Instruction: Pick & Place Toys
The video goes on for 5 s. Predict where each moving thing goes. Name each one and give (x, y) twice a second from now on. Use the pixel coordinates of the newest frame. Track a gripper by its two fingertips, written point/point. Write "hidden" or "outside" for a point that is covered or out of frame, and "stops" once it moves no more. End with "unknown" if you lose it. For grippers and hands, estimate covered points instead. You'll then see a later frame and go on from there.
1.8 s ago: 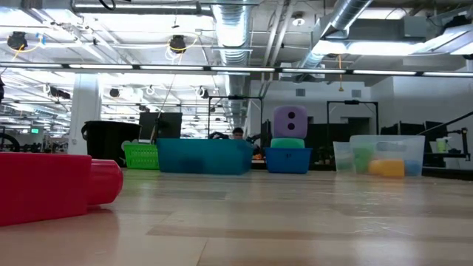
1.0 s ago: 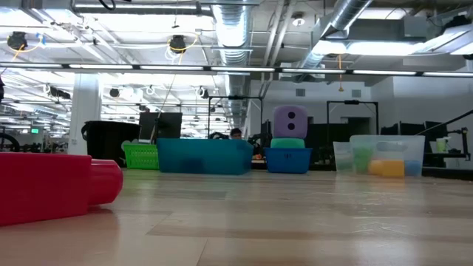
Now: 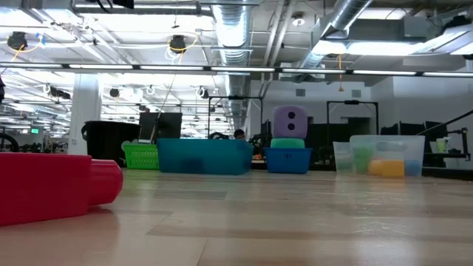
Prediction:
green toy block: hidden hidden (345, 16) (363, 52) (394, 112) (406, 137) stops
robot's left gripper: outside outside (212, 25)/outside (215, 18)/outside (218, 19)/outside (220, 26)/(221, 3) (220, 15)/outside (165, 61)/(152, 35) (116, 88)/(60, 48) (75, 118)/outside (104, 134)/outside
robot's right gripper: outside outside outside (366, 34)/(375, 35) (378, 86)/(393, 88) (376, 94)/(385, 95) outside/(310, 11) outside/(266, 8) outside outside outside

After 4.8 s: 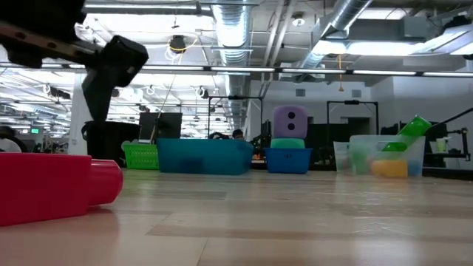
red toy block: (55, 187) (52, 187) (49, 187) (47, 187) (59, 159) (89, 111) (169, 11) hidden hidden hidden hidden
robot's left gripper: (95, 119)/outside (106, 155)/outside (104, 174)/outside (92, 206)/outside (88, 176)/outside (159, 115)/(104, 98) (190, 5)/outside outside outside outside outside

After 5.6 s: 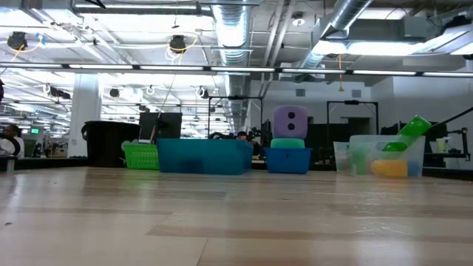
red toy block: hidden hidden hidden hidden hidden hidden hidden hidden hidden (340, 32) (384, 73)
robot's right gripper: outside outside outside outside outside outside outside outside outside (340, 46)/(340, 46) (396, 72)/(397, 73)

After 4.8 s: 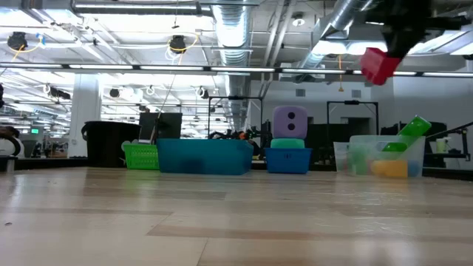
red toy block: (380, 66) (379, 87) (359, 129) (351, 147) (350, 155) stops
robot's left gripper: outside outside outside outside outside (122, 66)/(119, 27) (118, 82)/(108, 35) stops
robot's right gripper: (385, 70)/(385, 70) (391, 88)/(392, 89) (377, 110)/(380, 110) (360, 95)/(378, 102) outside/(365, 4) (430, 36)/(425, 67) (431, 62)/(428, 85) (436, 55)/(433, 82) stops

